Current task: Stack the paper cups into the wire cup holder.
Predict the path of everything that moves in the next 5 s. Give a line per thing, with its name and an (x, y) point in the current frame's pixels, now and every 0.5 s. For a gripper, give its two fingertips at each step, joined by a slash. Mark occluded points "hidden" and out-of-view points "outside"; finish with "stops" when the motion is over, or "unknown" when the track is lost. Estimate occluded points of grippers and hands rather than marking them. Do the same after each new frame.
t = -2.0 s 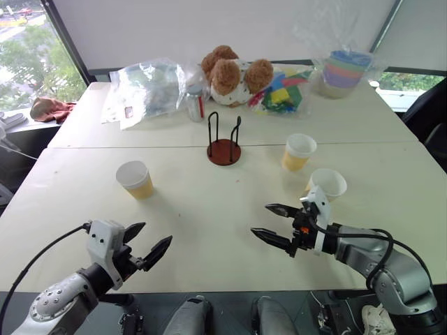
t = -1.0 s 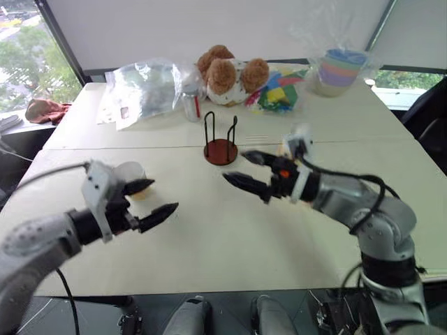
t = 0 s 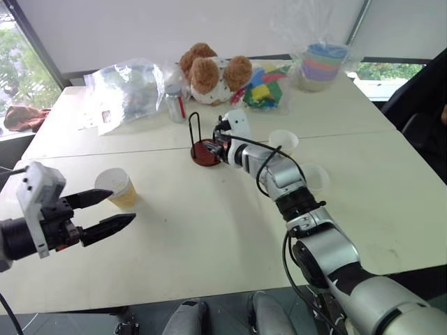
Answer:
wire cup holder with wooden base: (207, 144) (212, 157) (204, 190) (204, 198) (204, 198) (205, 198) (204, 198) stops
yellow and white paper cup: (308, 185) (305, 185) (306, 184) (310, 185) (310, 185) (311, 185) (314, 155) (298, 104) (203, 145) (200, 164) (199, 191)
left gripper: (114, 192)/(136, 214) (123, 194)/(144, 218) (130, 190)/(149, 215) (139, 186)/(156, 213) (152, 181)/(166, 211) (165, 176)/(175, 209) (162, 172)/(172, 206) (148, 173)/(160, 204) (144, 177)/(156, 207) (146, 179)/(159, 210) (149, 170)/(162, 202)
right gripper: (213, 139)/(202, 142) (219, 152)/(215, 155) (217, 178)/(208, 188) (234, 179)/(217, 199) (262, 180)/(252, 199) (291, 180)/(288, 199) (310, 155)/(308, 168) (301, 107)/(298, 117) (209, 146)/(208, 159) (205, 157)/(206, 170) (214, 146)/(222, 161)

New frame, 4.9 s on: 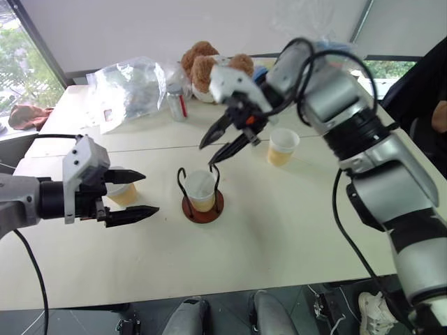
yellow and white paper cup: (282, 147) (276, 147) (276, 147) (246, 107) (208, 119) (201, 146) (193, 172) (190, 174) (190, 174) (189, 171) (190, 177)
yellow and white paper cup: (118, 186) (112, 189) stops
left gripper: (147, 177)/(160, 208) (160, 142)/(172, 176) (161, 153)/(174, 184) (151, 167)/(164, 197) (142, 172)/(156, 202) (143, 170)/(158, 201) (144, 169)/(160, 200) (144, 165)/(161, 195) (146, 164)/(162, 193) (144, 165)/(161, 194) (141, 165)/(158, 195)
right gripper: (199, 148)/(208, 164) (276, 137)/(277, 151) (275, 146)/(273, 155) (253, 108)/(246, 123) (220, 115)/(215, 137) (207, 140)/(213, 160) (195, 165)/(212, 184) (191, 154)/(212, 179) (186, 156)/(197, 173) (186, 160)/(191, 170) (186, 157)/(192, 169)

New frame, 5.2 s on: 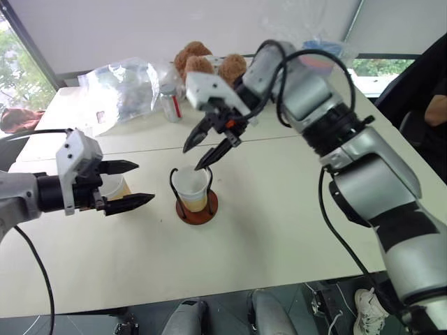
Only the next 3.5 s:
yellow and white paper cup: (192, 186) (195, 186) (197, 185) (196, 185) (195, 185) (195, 185) (200, 184) (201, 185)
yellow and white paper cup: (112, 189) (115, 187) (117, 186) (142, 173) (173, 157) (197, 146) (195, 159) (201, 179)
left gripper: (139, 165)/(155, 195) (93, 172)/(101, 208) (105, 173)/(110, 207) (136, 167)/(141, 196) (165, 152)/(171, 175) (187, 143)/(193, 160) (188, 152)/(186, 171) (205, 150)/(185, 176)
right gripper: (184, 153)/(195, 170) (221, 170)/(228, 190) (221, 163)/(221, 181) (235, 163)/(235, 180) (252, 164)/(251, 181) (265, 164)/(263, 181) (264, 163)/(261, 180) (264, 162)/(260, 179)

